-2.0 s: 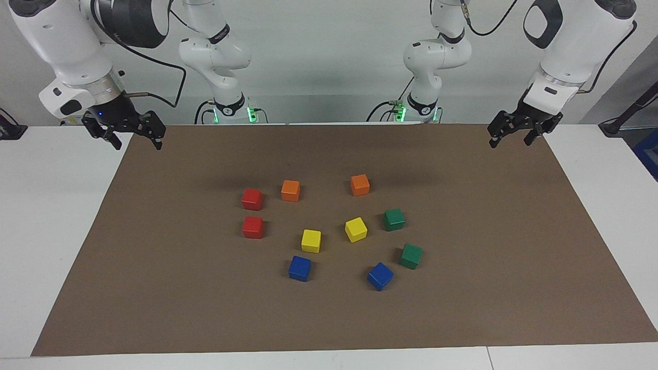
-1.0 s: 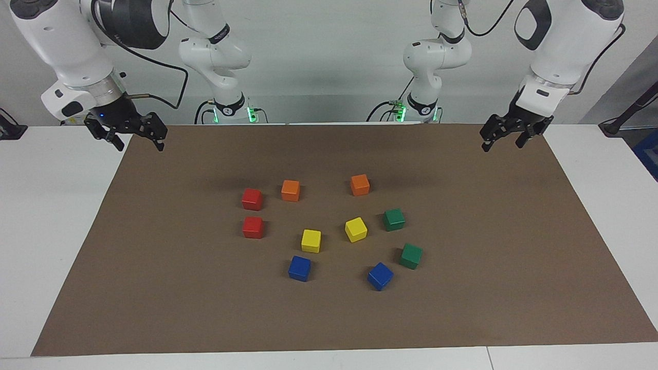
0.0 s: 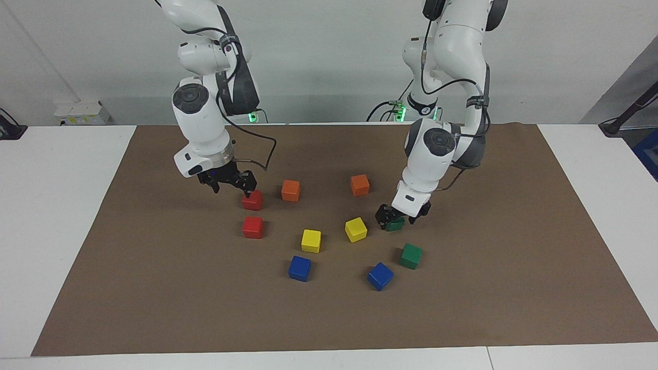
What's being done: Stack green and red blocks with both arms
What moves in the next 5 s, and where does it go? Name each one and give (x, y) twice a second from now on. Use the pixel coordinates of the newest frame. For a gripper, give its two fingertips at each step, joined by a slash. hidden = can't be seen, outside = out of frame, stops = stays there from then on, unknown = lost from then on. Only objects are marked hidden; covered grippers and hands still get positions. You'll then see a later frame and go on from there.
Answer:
red cube: (252, 199) (252, 199) (252, 199) (252, 199) (252, 199) (236, 206) (194, 213) (168, 214) (170, 219) stops
green cube: (394, 219) (394, 219) (394, 219) (396, 220) (399, 222) (475, 218) (526, 212) (519, 219) stops
robot's left gripper: (384, 228)/(410, 223) (384, 230)/(410, 225) (376, 226)/(402, 220) (382, 225)/(398, 222) (389, 227)/(404, 224) (462, 222)/(477, 218) (516, 215)/(531, 212) (508, 223)/(523, 221) (508, 225)/(523, 224) (504, 224)/(531, 223) (509, 225)/(537, 223)
robot's right gripper: (218, 191)/(247, 196) (234, 196)/(261, 202) (237, 197)/(262, 204) (237, 196)/(262, 203) (241, 196)/(263, 202) (233, 204)/(248, 206) (183, 212)/(200, 212) (160, 213)/(177, 213) (162, 217)/(178, 217) stops

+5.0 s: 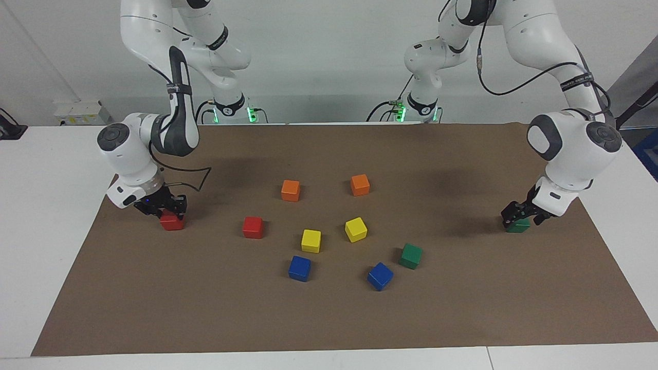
green cube: (411, 256) (411, 256) (411, 256) (411, 256) (411, 256) (411, 256) (412, 256) (425, 252) (498, 234) (555, 219) (543, 216)
robot's left gripper: (506, 227)/(534, 223) (446, 237)/(470, 225) (417, 253)/(444, 246) (400, 252)/(430, 254) (398, 254)/(427, 260) (396, 258)/(424, 265) (401, 259)/(418, 263) (411, 256)/(429, 260) (485, 238)/(504, 238) (543, 222)/(562, 223) (530, 219)/(547, 220)
robot's right gripper: (164, 219)/(180, 218) (157, 218)/(184, 217) (151, 215)/(182, 212) (203, 204)/(237, 205) (234, 212)/(264, 217) (233, 215)/(261, 221) (233, 219)/(261, 225) (237, 224)/(264, 230) (237, 225)/(264, 231) stops

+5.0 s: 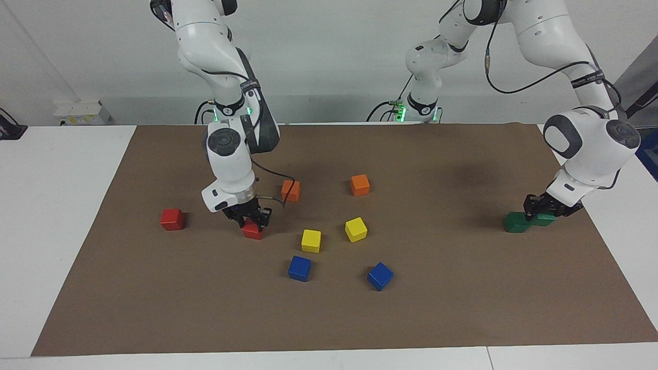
red cube: (252, 228) (253, 228) (253, 228) (253, 228) (253, 228) (247, 227) (226, 223) (180, 218) (164, 214) stops
green cube: (543, 216) (535, 215) (530, 216) stops
robot's left gripper: (530, 219)/(547, 220) (522, 219)/(539, 220) (520, 220)/(537, 221) (519, 221)/(536, 222) (518, 220)/(535, 221) (512, 218)/(541, 220) (527, 214)/(559, 217) (524, 186)/(557, 185) (513, 163)/(545, 160) (503, 155)/(535, 153) (497, 147)/(530, 145)
robot's right gripper: (243, 227)/(260, 230) (219, 216)/(239, 219) (233, 215)/(261, 219) (237, 222)/(263, 226) (241, 225)/(266, 229) (246, 227)/(262, 229) (217, 221)/(234, 223) (163, 215)/(182, 215) (156, 212)/(174, 211) stops

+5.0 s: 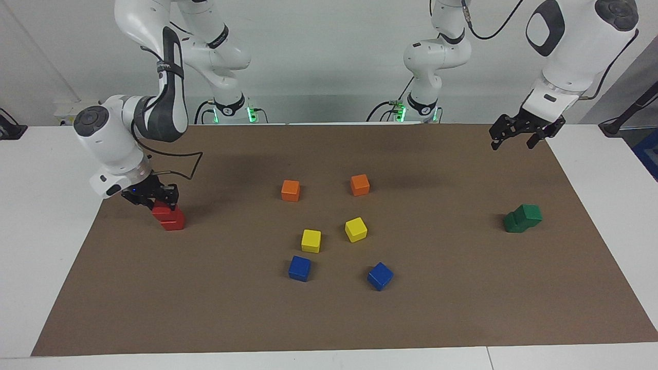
robot's right gripper: (155, 209)/(172, 208) (155, 209)/(172, 209) (156, 208)/(173, 207) (156, 207)/(173, 206) (156, 208)/(174, 206) (148, 207)/(178, 204) (135, 196)/(168, 194) (130, 142)/(166, 142) (133, 149)/(169, 149) stops

